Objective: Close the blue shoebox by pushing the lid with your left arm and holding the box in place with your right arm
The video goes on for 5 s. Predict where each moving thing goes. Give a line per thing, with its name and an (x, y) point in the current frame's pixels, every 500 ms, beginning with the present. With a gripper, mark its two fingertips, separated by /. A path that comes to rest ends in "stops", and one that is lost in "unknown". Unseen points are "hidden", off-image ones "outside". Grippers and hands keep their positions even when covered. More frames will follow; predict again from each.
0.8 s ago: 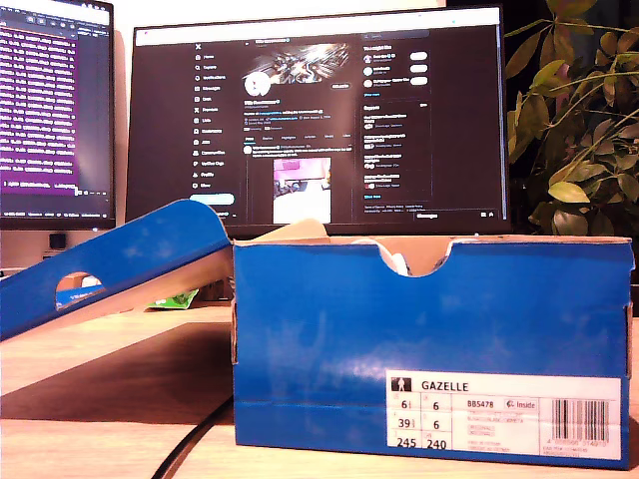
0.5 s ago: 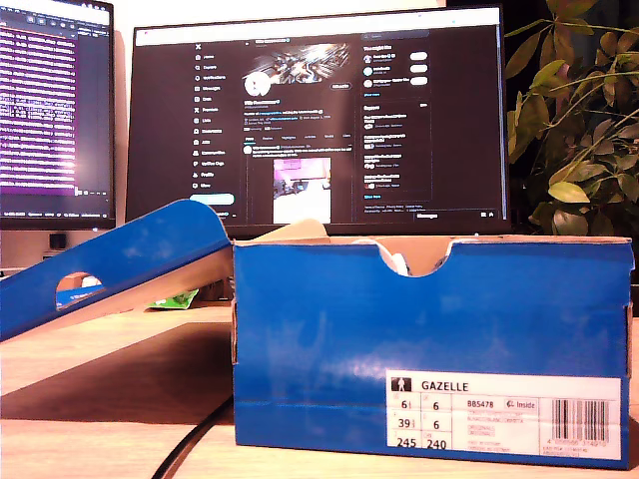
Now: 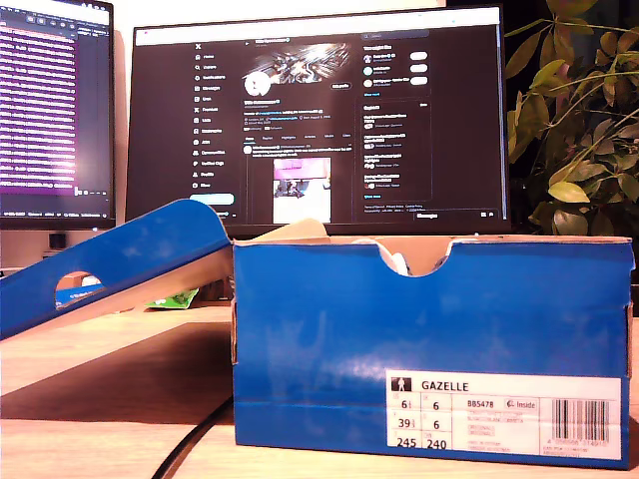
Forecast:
blue shoebox: (431, 349) (431, 349) (431, 349) (431, 349) (431, 349) (441, 349) (447, 348) stops
blue shoebox lid: (120, 267) (120, 267) (120, 267) (120, 267) (120, 267) (123, 243) (131, 200) (180, 149) (263, 113) (343, 133) (401, 192)
left gripper: outside outside outside outside (14, 341)/(10, 348) (32, 316)/(29, 323) (57, 234)/(54, 242) (120, 148)/(117, 157) (224, 74)/(222, 83) (298, 39)/(296, 48) (298, 64)/(295, 73)
right gripper: outside outside outside outside (589, 257)/(595, 263) (571, 260)/(578, 266) (559, 262)/(566, 268) (559, 262)/(566, 268) (557, 256)/(564, 262) (551, 234)/(557, 241) (543, 204)/(549, 211)

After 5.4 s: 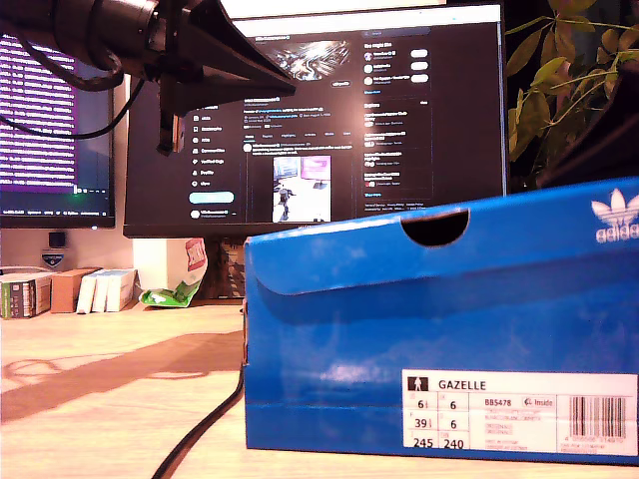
blue shoebox lid: (447, 239) (447, 262) (447, 265) (447, 265) (447, 265) (447, 265) (447, 265) (447, 265) (447, 265) (447, 265) (443, 273)
left gripper: (298, 84)/(295, 93) (287, 103)/(284, 111) (231, 109)/(227, 117) (165, 105)/(161, 113) (110, 107)/(106, 115) (66, 109)/(62, 117) outside outside outside outside outside
right gripper: (537, 180)/(542, 188) (539, 202)/(545, 210) (546, 136)/(551, 144) outside outside outside outside outside outside outside outside

